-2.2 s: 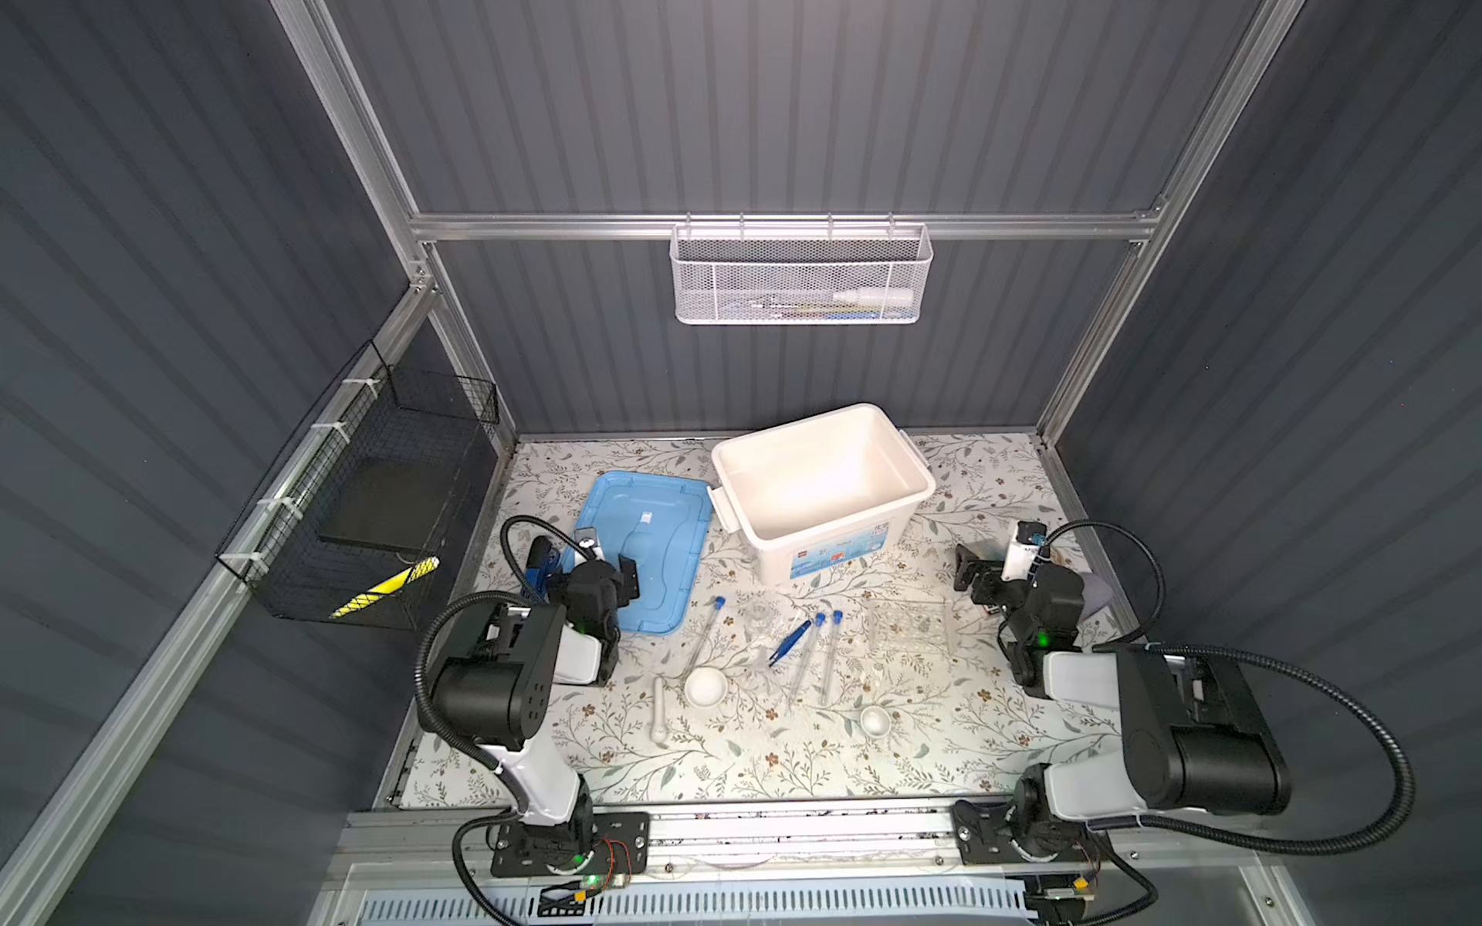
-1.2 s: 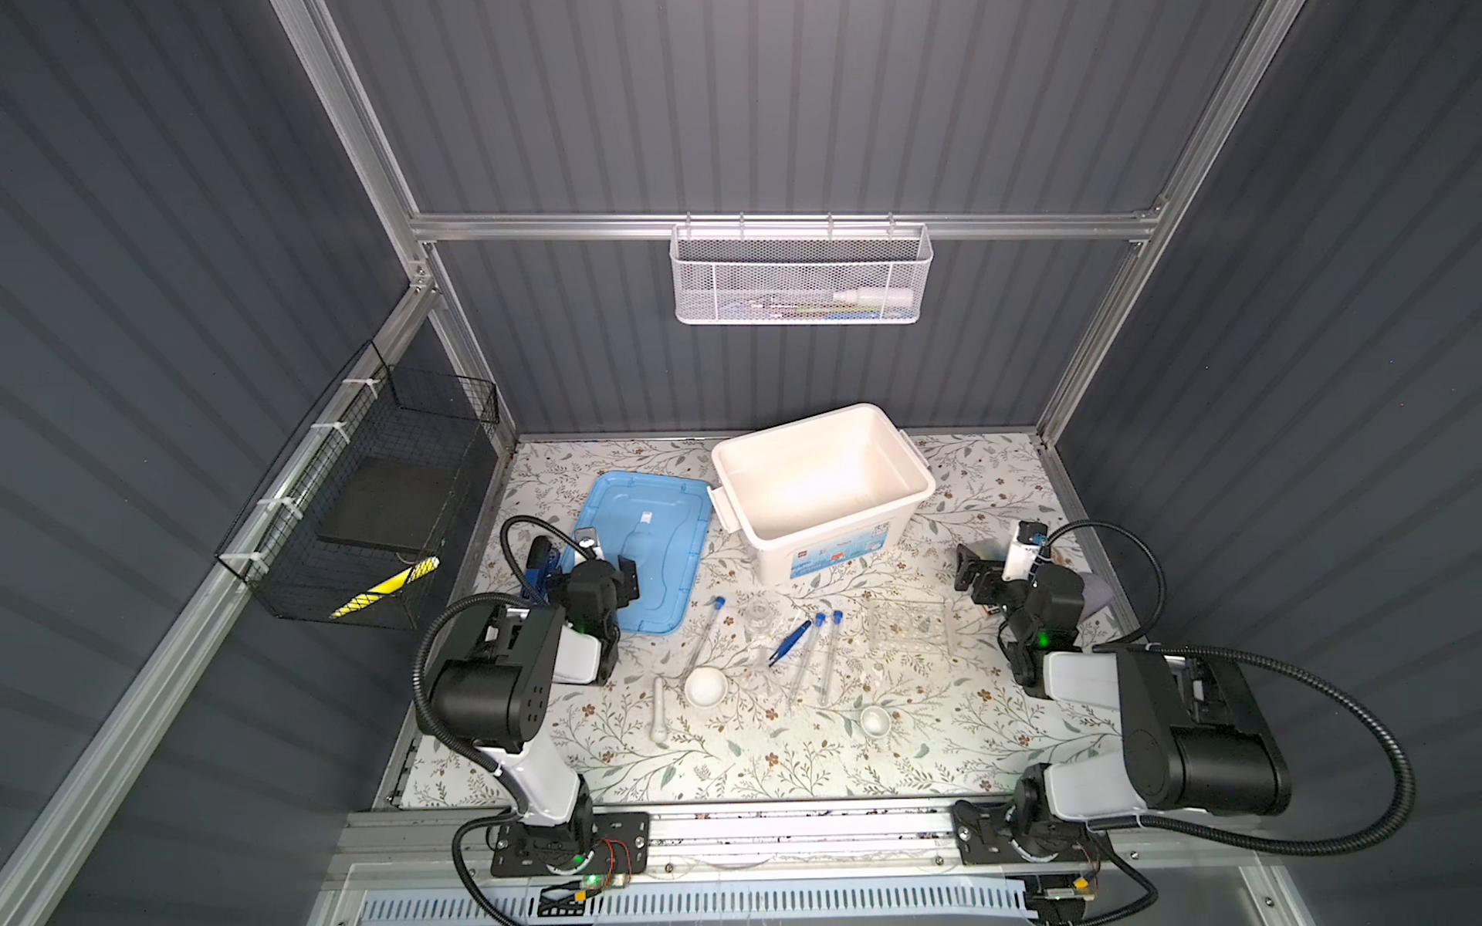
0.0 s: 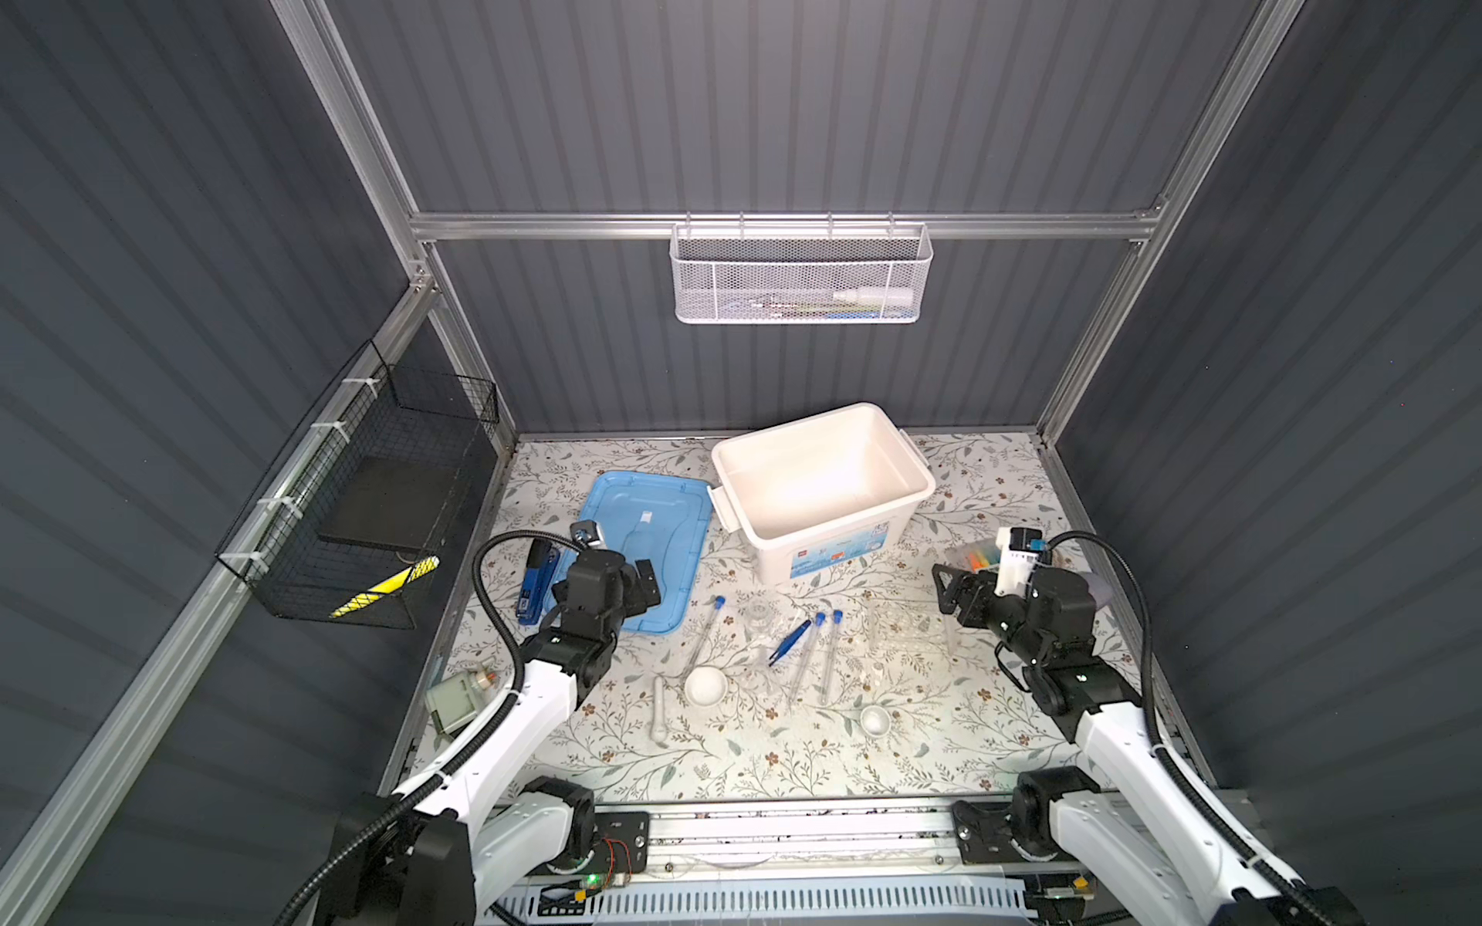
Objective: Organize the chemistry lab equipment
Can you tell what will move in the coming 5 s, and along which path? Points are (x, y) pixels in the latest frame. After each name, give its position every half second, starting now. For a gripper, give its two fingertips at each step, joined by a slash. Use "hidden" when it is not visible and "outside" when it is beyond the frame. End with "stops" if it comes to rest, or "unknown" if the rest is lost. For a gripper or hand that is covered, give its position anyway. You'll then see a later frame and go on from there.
blue-capped test tube: (706, 632) (706, 632) (706, 632) hidden hidden hidden hidden hidden hidden (710, 573) (739, 570)
robot's left gripper: (587, 580)/(645, 565) (640, 599)/(687, 600) (670, 618)/(701, 622) (686, 636)/(706, 638) (693, 646)/(709, 648) (702, 641)/(710, 642) (704, 640)/(711, 641) (704, 626)/(711, 627) (701, 602)/(709, 603) (707, 588)/(715, 589) (735, 584)/(743, 587)
robot's right gripper: (935, 568)/(979, 574) (924, 582)/(966, 588) (923, 583)/(966, 590) (920, 588)/(962, 595) (921, 587)/(962, 595) (922, 587)/(964, 595) (921, 584)/(963, 593) (916, 583)/(955, 592) (909, 578)/(946, 586) stops

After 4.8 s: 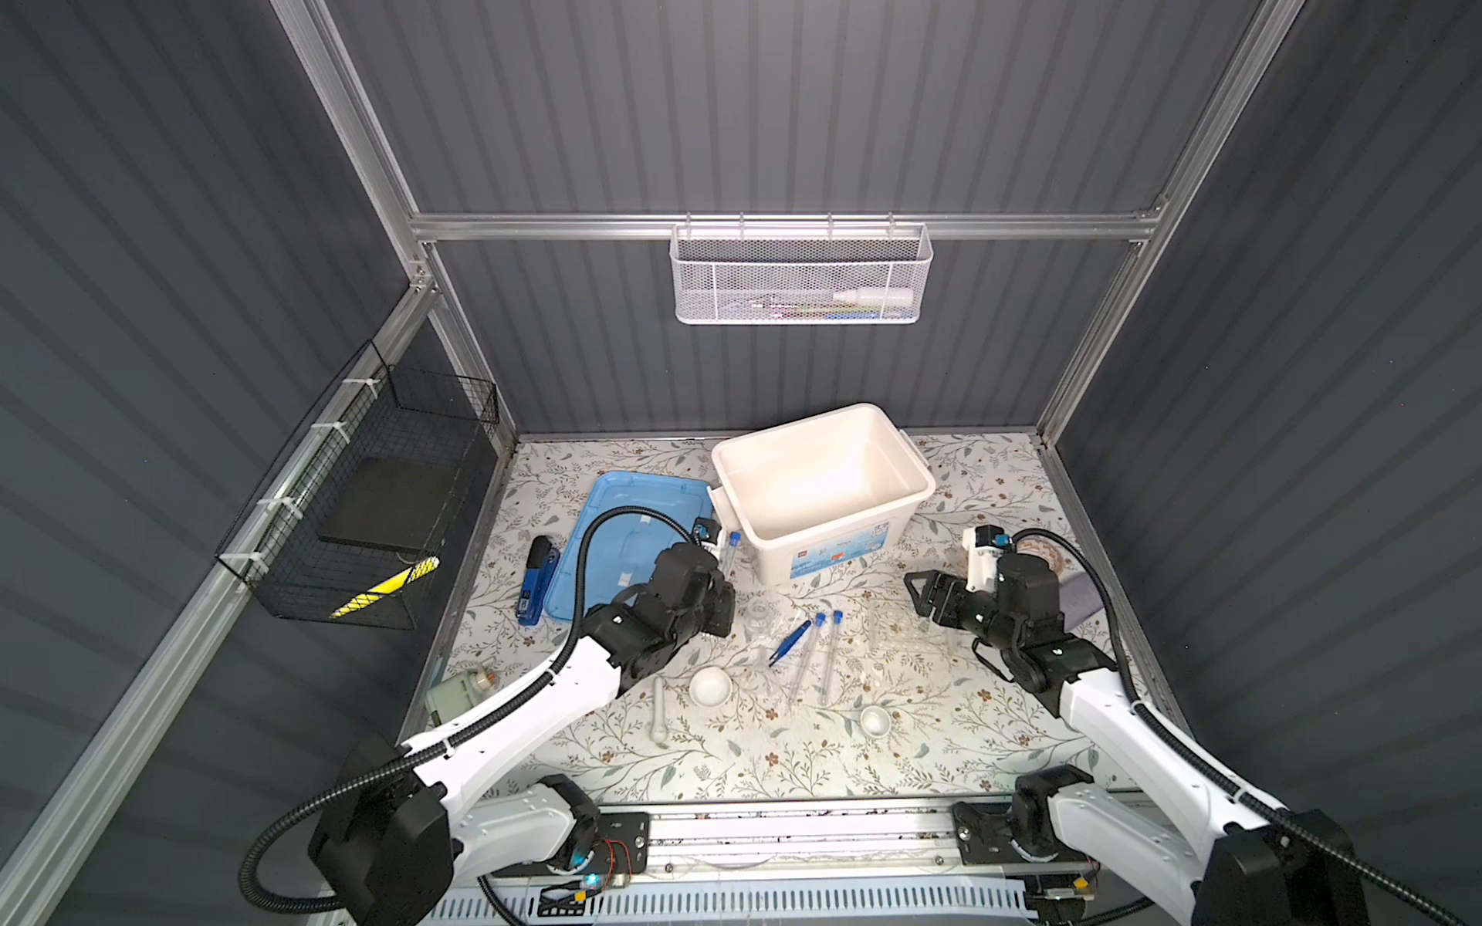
blue-capped test tube: (722, 569) (764, 572) (820, 581) (856, 590) (867, 596) (871, 600) (871, 600) (871, 600) (873, 600) (886, 597) (912, 590)
robot's left gripper: (720, 586)/(728, 588) (759, 586)/(766, 589) (811, 591)/(818, 596) (847, 606)/(853, 611) (861, 610)/(867, 616) (863, 611)/(870, 616) (865, 608)/(871, 613) (867, 610)/(873, 615) (870, 606)/(877, 612) (861, 595)/(884, 616) (835, 583)/(875, 611)
robot's right gripper: (906, 578)/(941, 586) (901, 573)/(934, 580) (899, 567)/(925, 575) (891, 561)/(907, 571) (888, 562)/(900, 571) (890, 560)/(900, 568) (893, 561)/(901, 571) (892, 563)/(897, 570) (894, 564)/(898, 568) (898, 564)/(902, 568) (921, 545)/(928, 547)

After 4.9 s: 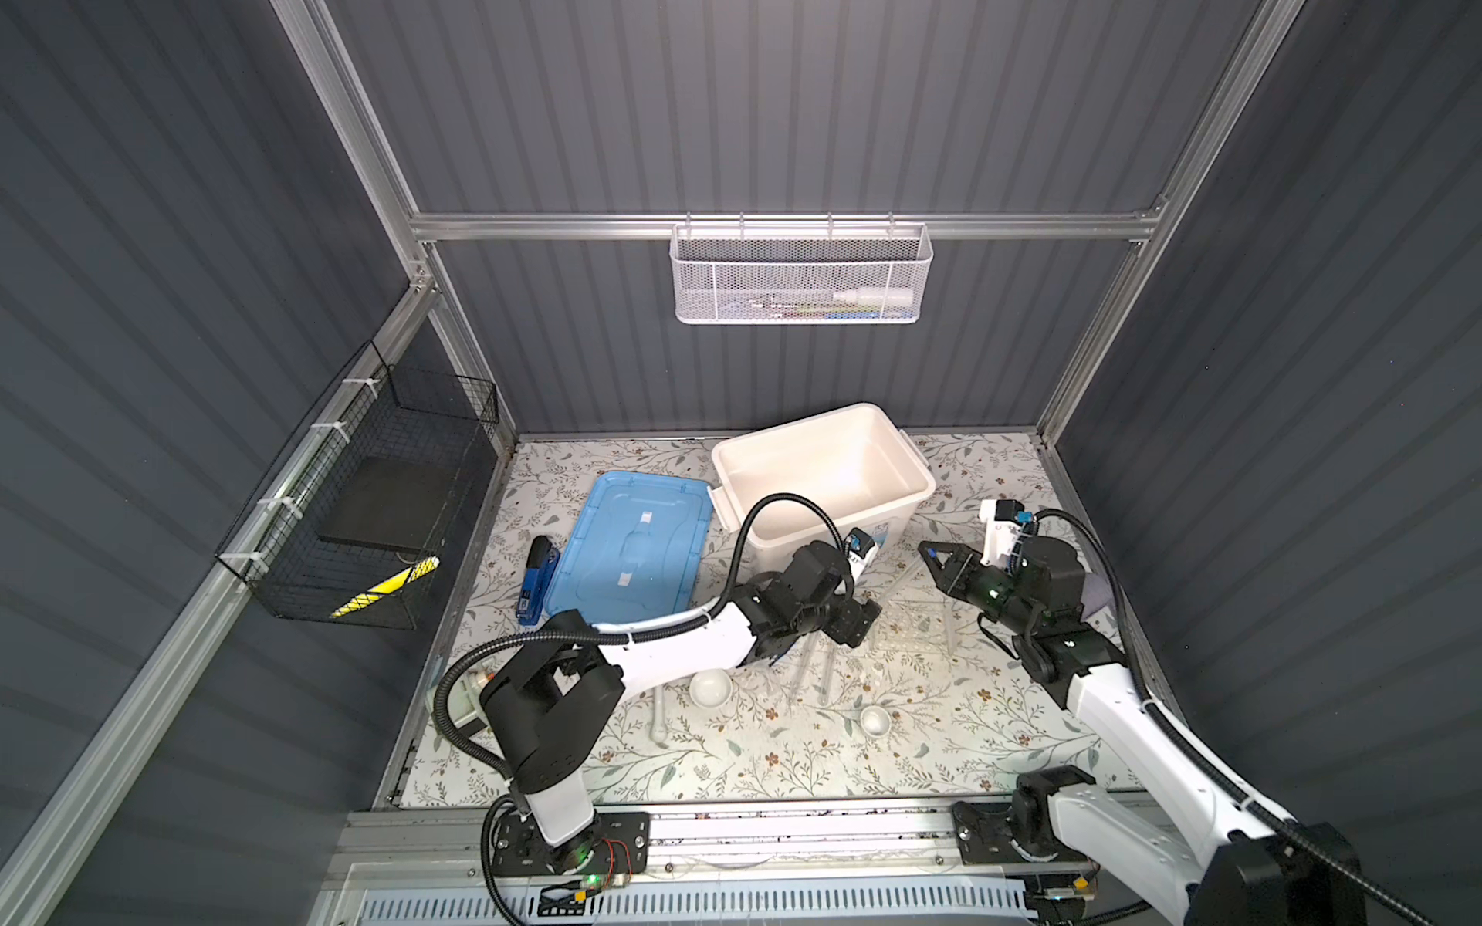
blue-capped test tube: (912, 590) (912, 588) (894, 586) (889, 592) (887, 594) (887, 593) (887, 597) (887, 604) stops
robot's left gripper: (840, 582)/(880, 611) (813, 597)/(855, 621) (800, 606)/(843, 628) (796, 610)/(839, 631) stops
robot's right gripper: (921, 546)/(926, 549) (912, 546)/(921, 546) (897, 541)/(906, 539) (896, 550)/(905, 548) (894, 549)/(903, 548) (894, 548)/(904, 547) (892, 550)/(902, 548) (894, 561)/(904, 559) (894, 569)/(904, 567) stops

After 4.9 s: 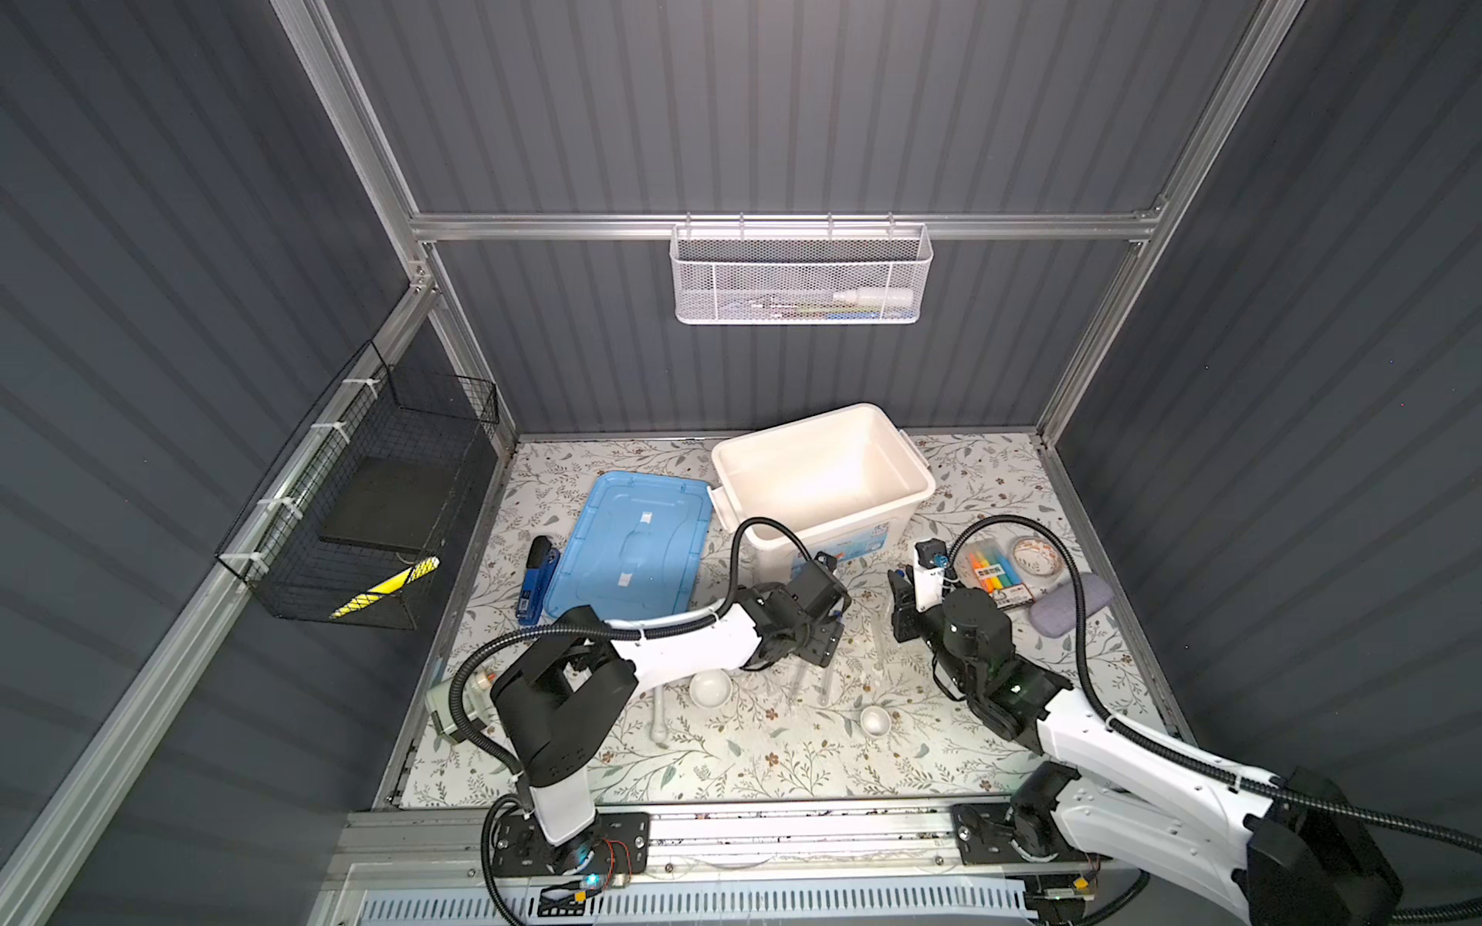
blue-capped test tube: (806, 655) (806, 655) (806, 655) (806, 655) (806, 655) hidden hidden (861, 579) (871, 574) (880, 570) (883, 569)
robot's left gripper: (792, 619)/(832, 638) (789, 631)/(819, 646) (797, 641)/(817, 653) (798, 656)/(811, 664) (805, 657)/(812, 661) (813, 645)/(820, 649) (831, 603)/(838, 606) (844, 585)/(851, 591) (856, 583)/(862, 589) (865, 580)/(871, 587) (867, 578)/(873, 584)
robot's right gripper: (888, 572)/(906, 567) (890, 569)/(926, 560) (903, 564)/(950, 559) (916, 561)/(964, 560) (921, 562)/(970, 563) (924, 560)/(971, 564) (929, 544)/(965, 553) (912, 543)/(936, 552) (900, 537)/(918, 546) (895, 532)/(909, 541) (895, 533)/(905, 540)

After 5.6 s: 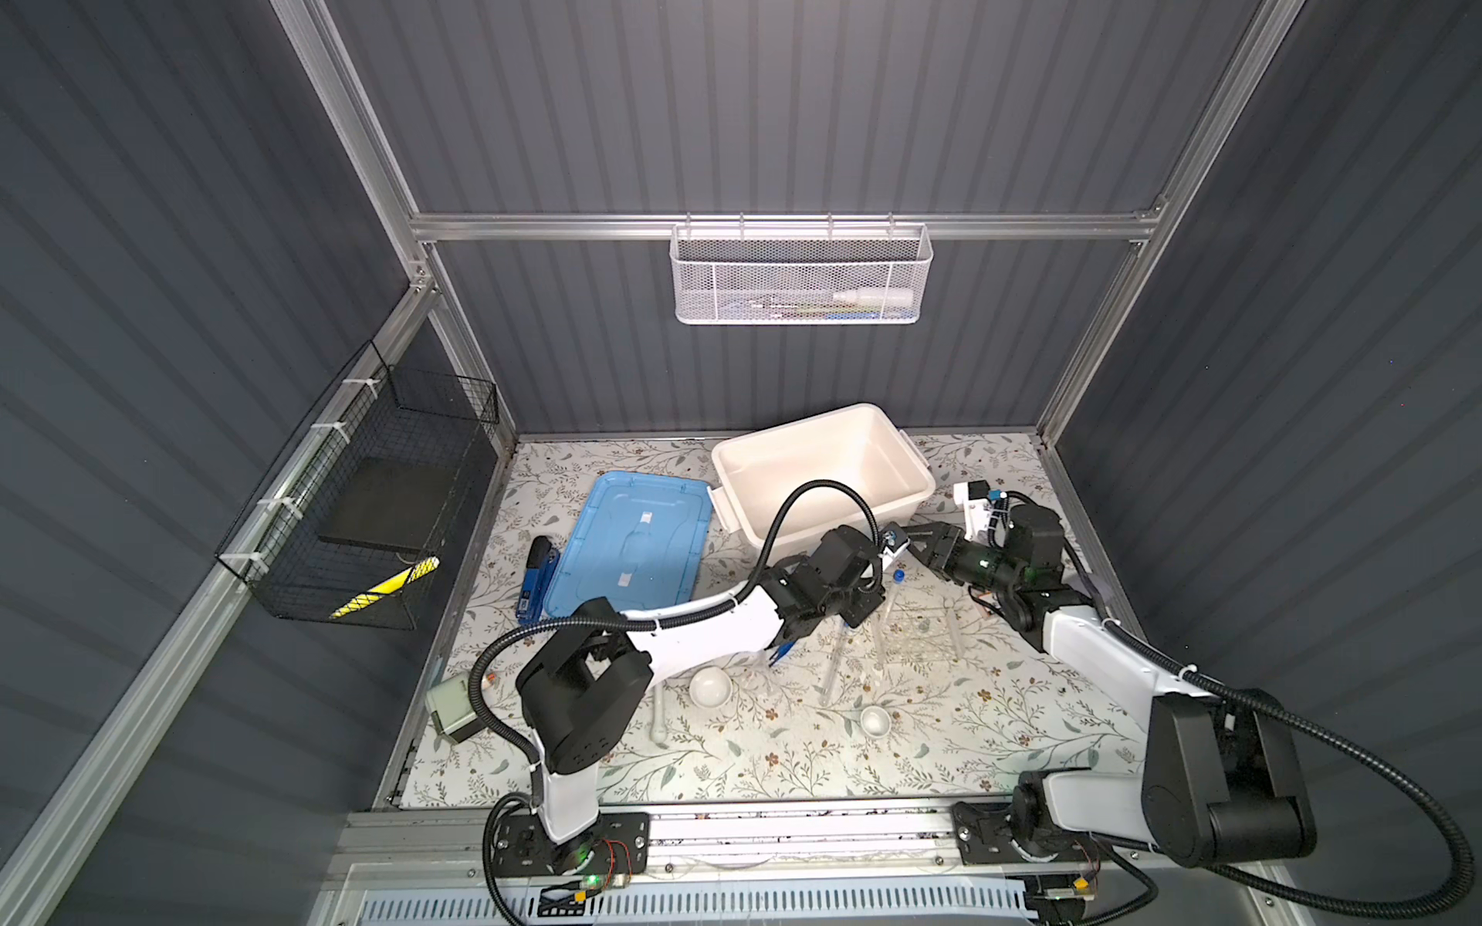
blue-capped test tube: (885, 567) (886, 567) (894, 564) (910, 559) (936, 558) (948, 576) (938, 594) (931, 598) (923, 601) (917, 604) (913, 608)
robot's left gripper: (871, 573)/(876, 579) (873, 570)/(879, 576) (869, 565)/(881, 577) (850, 550)/(878, 576) (830, 556)/(864, 584) (817, 572)/(852, 598) (809, 585)/(844, 609) stops
robot's right gripper: (895, 532)/(904, 540) (897, 532)/(902, 537) (899, 532)/(903, 535) (912, 524)/(917, 527) (942, 518)/(949, 521) (956, 531)/(965, 532) (938, 553)/(948, 553) (933, 558)/(943, 558) (927, 560)/(937, 559) (920, 562)/(932, 561) (918, 569)/(930, 567)

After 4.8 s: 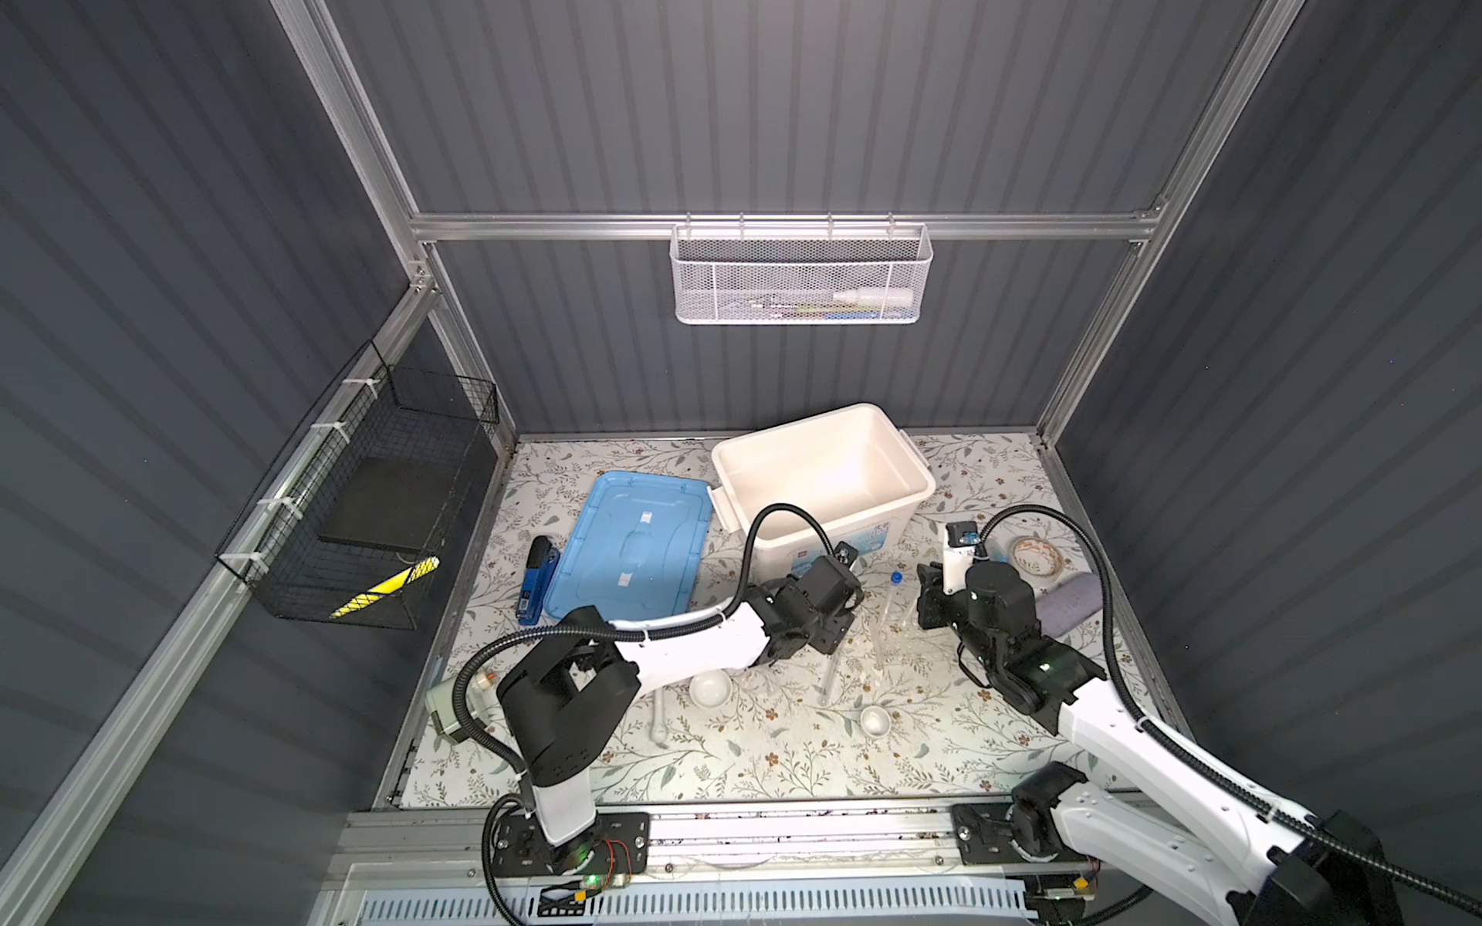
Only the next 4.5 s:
robot's left gripper: (805, 596)/(840, 619) (806, 597)/(841, 621) (807, 600)/(842, 623) (808, 624)/(840, 647) (807, 646)/(836, 668) (816, 652)/(839, 670) (825, 660)/(832, 665) (818, 648)/(824, 653) (828, 598)/(834, 603) (847, 587)/(852, 592)
robot's right gripper: (919, 567)/(930, 565) (915, 570)/(928, 568) (914, 573)/(928, 571) (918, 568)/(948, 565) (926, 563)/(969, 562) (936, 559)/(980, 562) (943, 557)/(986, 562) (939, 558)/(977, 569) (936, 545)/(959, 560) (921, 545)/(935, 560)

